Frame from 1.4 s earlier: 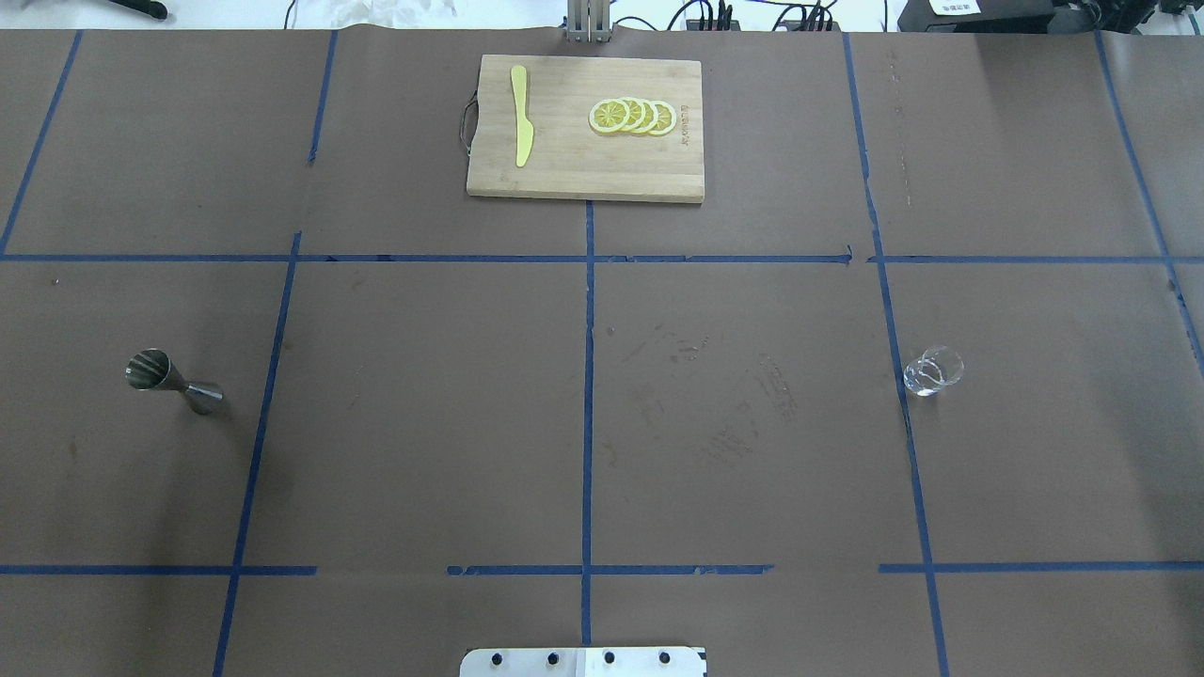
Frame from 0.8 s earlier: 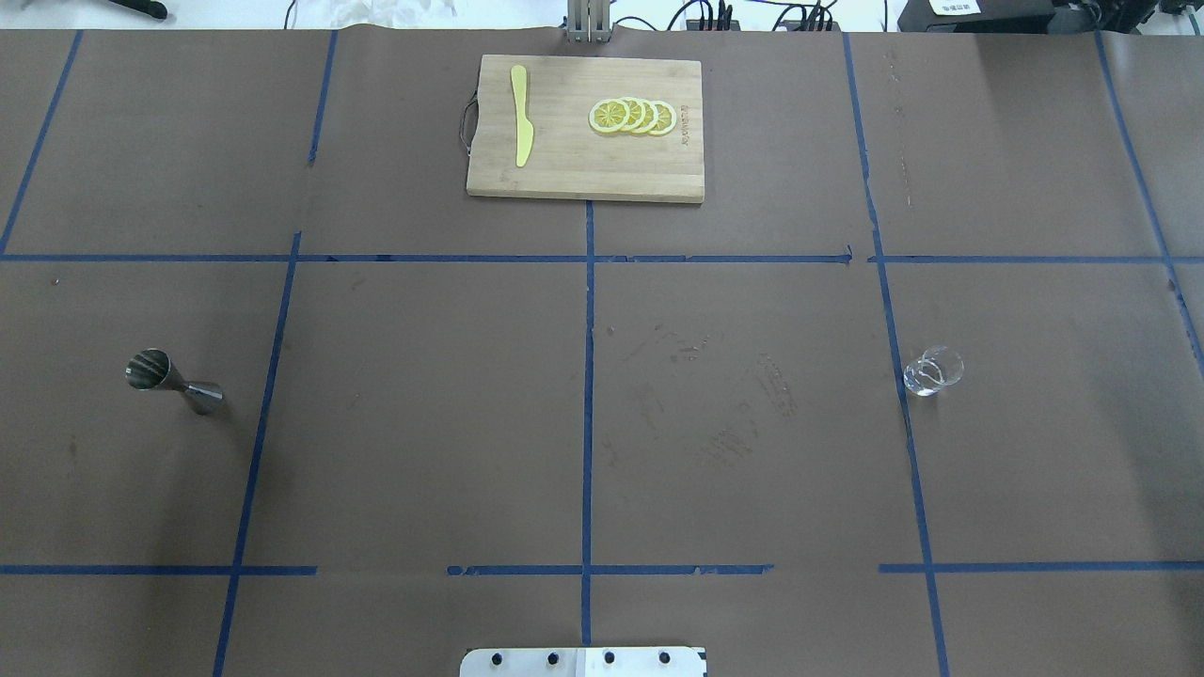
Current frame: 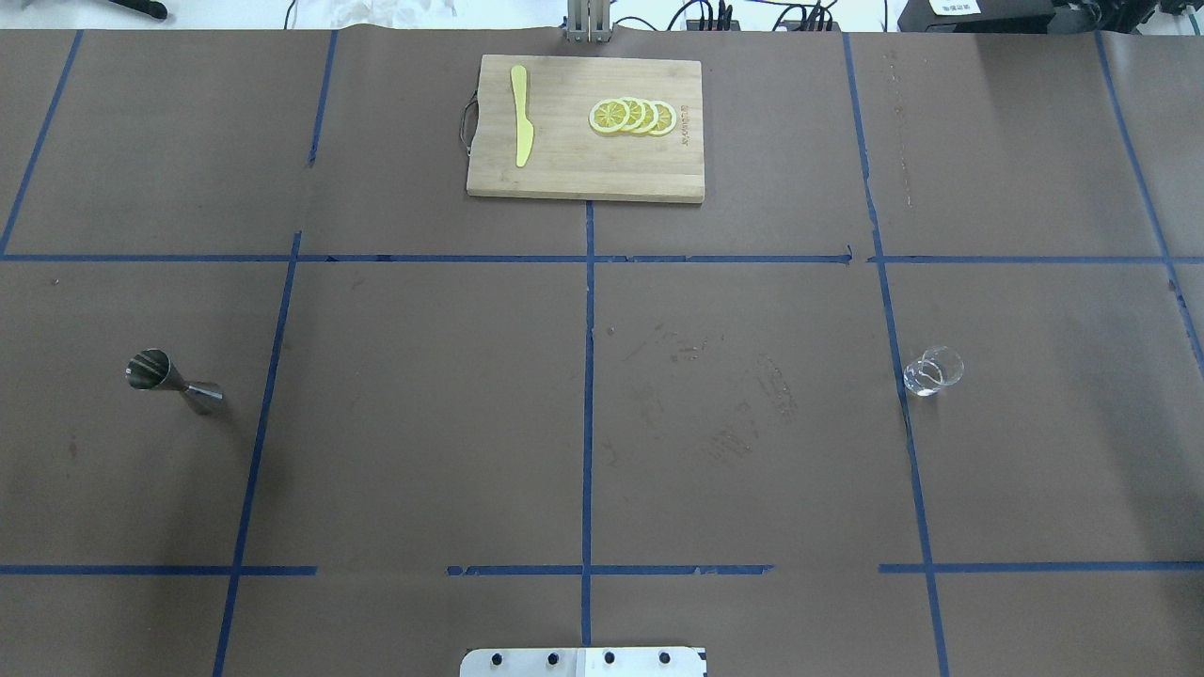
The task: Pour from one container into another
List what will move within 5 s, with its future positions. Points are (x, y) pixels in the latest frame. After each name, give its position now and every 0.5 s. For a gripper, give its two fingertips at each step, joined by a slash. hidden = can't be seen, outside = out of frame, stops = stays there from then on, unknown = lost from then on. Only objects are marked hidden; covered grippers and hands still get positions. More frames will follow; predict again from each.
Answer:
robot's left gripper: outside outside outside outside outside outside (34, 252)/(84, 284) (89, 292)/(146, 319) (68, 318)/(135, 340) (69, 342)/(139, 362) (90, 350)/(158, 371)

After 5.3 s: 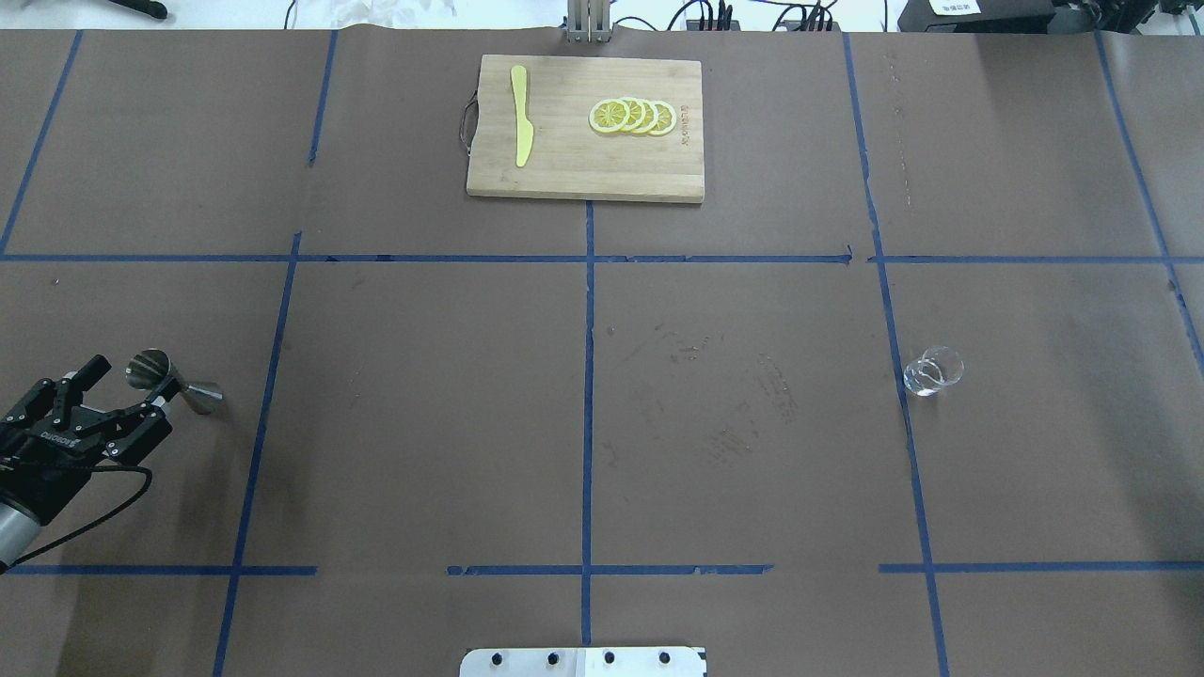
robot's left gripper: (102, 354)/(169, 375) (122, 362)/(188, 383) (138, 368)/(199, 388) (146, 370)/(199, 387) (154, 375)/(206, 393) (171, 383)/(219, 402) (164, 385)/(211, 404) (153, 376)/(201, 395) (147, 362)/(192, 379) (167, 364)/(189, 372) (169, 365)/(190, 373)

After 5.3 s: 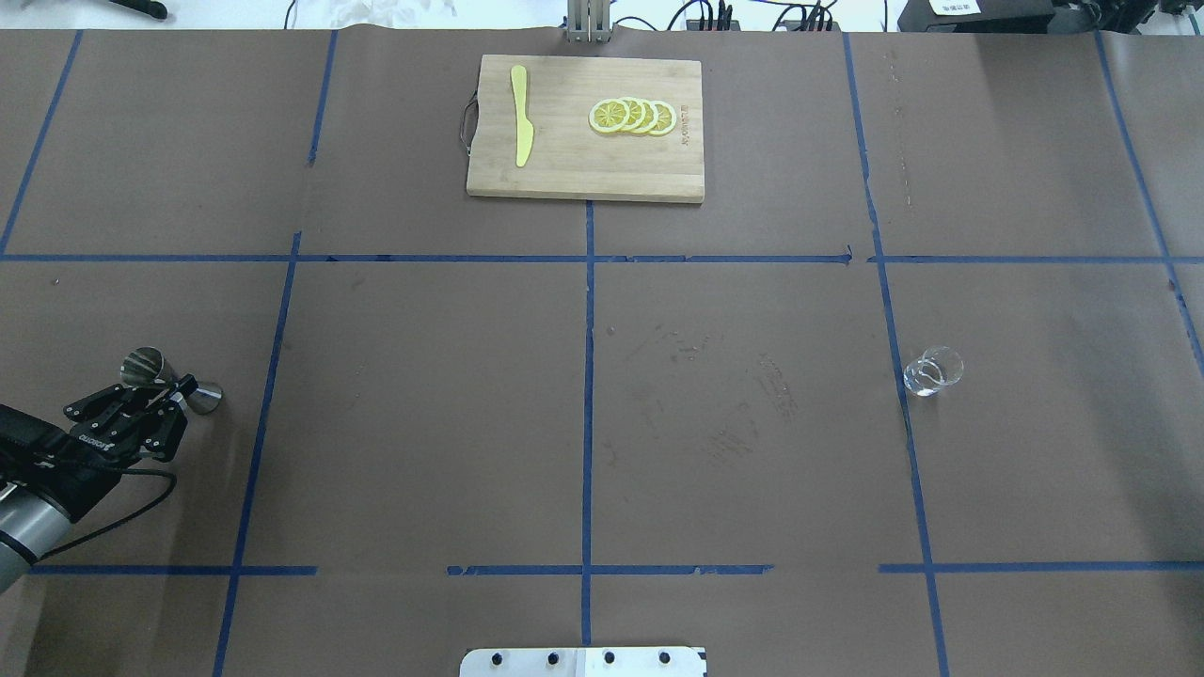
steel jigger: (167, 380) (166, 378) (163, 375) (163, 369) (201, 350) (259, 323) (383, 275) (484, 243) (529, 242) (554, 251) (579, 261)
robot's left gripper: (169, 366)/(190, 374) (171, 367)/(188, 374) (173, 365)/(187, 371) (172, 360)/(185, 368) (192, 345)/(203, 357) (270, 318)/(277, 333) (402, 275)/(406, 291) (502, 241)/(505, 258) (556, 246)/(559, 263) (584, 262)/(587, 279) (585, 265)/(588, 281)
robot's right gripper: outside outside outside outside outside outside outside outside outside outside (1046, 260)/(1129, 271)

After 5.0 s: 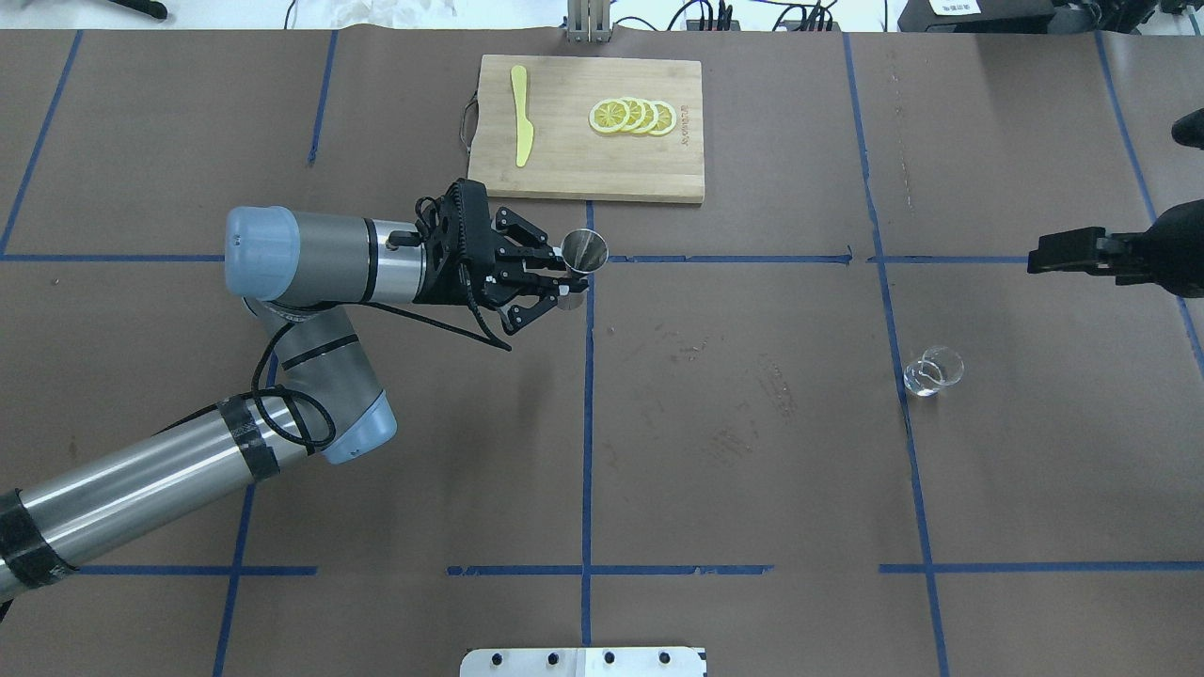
robot's right gripper: (1036, 261)/(1118, 273) (954, 287)/(1037, 300) (926, 308)/(1008, 321) (917, 328)/(995, 341) (917, 345)/(993, 357) (915, 355)/(990, 366) (909, 361)/(983, 371) (905, 364)/(979, 373) (904, 361)/(956, 367) stops

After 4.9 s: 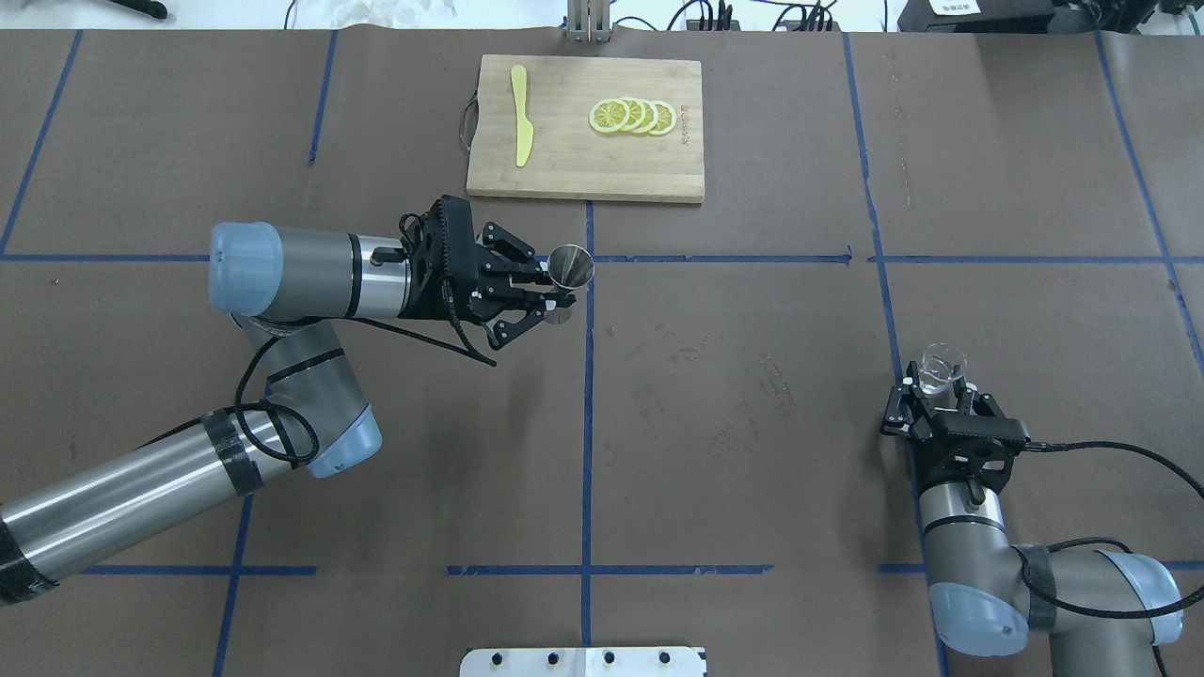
small clear glass cup: (939, 369) (931, 349) (908, 308) (869, 258) (814, 235) (759, 212) (713, 203) (687, 207) (665, 215) (644, 225) (630, 230)
robot's right gripper: (913, 361)/(953, 364) (911, 348)/(951, 351) (891, 300)/(934, 300) (852, 252)/(896, 248) (795, 231)/(839, 225) (738, 208)/(783, 200) (697, 199)/(742, 187) (674, 207)/(717, 191) (658, 220)/(696, 198) (639, 225)/(674, 201) (628, 234)/(660, 210)

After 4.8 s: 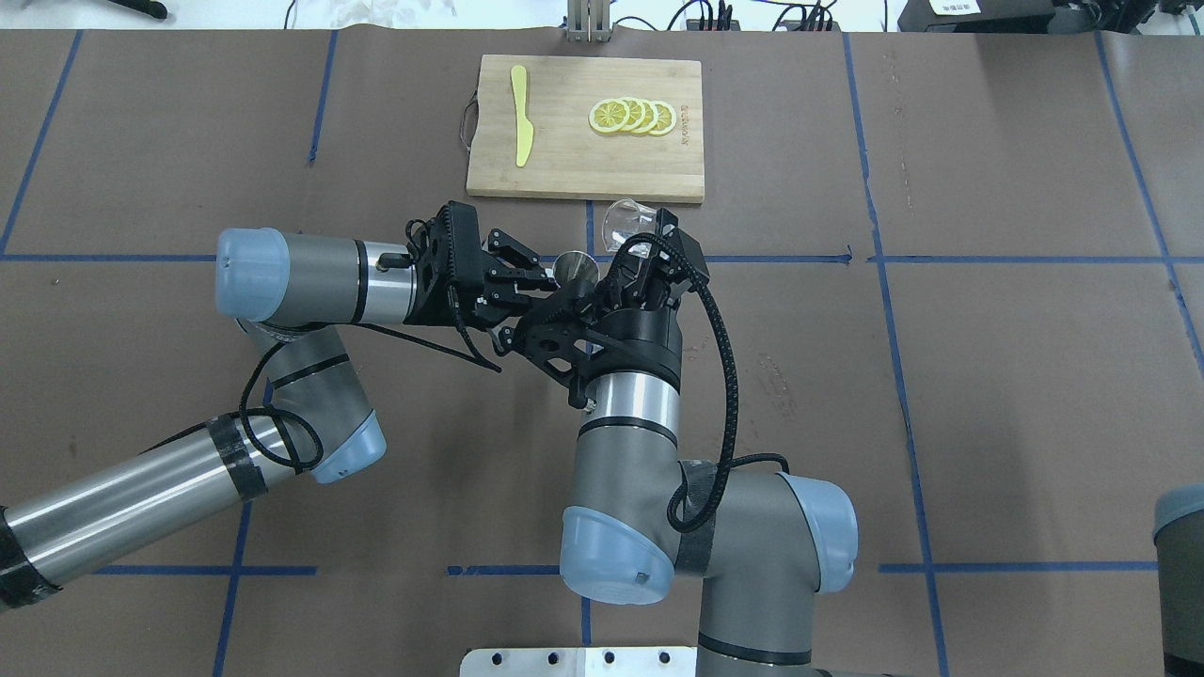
robot's right gripper: (632, 231)/(665, 206) (627, 236)/(658, 211) (630, 239)/(657, 212) (627, 238)/(650, 209) (625, 236)/(644, 205) (619, 233)/(637, 201) (620, 233)/(635, 200) (618, 232)/(632, 198) stops

